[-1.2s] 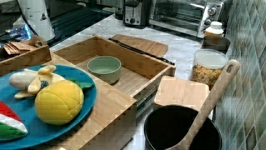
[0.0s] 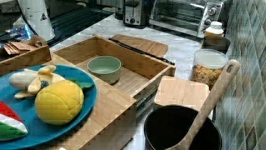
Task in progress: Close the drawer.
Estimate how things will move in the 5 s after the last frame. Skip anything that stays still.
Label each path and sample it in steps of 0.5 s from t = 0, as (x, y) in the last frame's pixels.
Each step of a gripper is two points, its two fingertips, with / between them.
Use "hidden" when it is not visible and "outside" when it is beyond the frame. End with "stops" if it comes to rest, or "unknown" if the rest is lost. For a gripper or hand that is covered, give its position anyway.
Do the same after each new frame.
wooden drawer with black handle: (114, 70) (114, 70) (114, 70) (114, 70) (114, 70) (113, 70) (111, 72) (96, 80) (82, 88) (67, 97) (64, 99)
light green bowl: (104, 70) (104, 70) (104, 70) (104, 70) (104, 70) (103, 70) (101, 71) (86, 79) (77, 83) hidden hidden
black robot gripper: outside outside outside (146, 51)/(148, 51) (144, 54)/(146, 55) (140, 54)/(143, 55) (138, 55)/(141, 56) (128, 62)/(131, 63) (116, 69)/(119, 70) (101, 76)/(104, 78) (98, 78)/(101, 79)

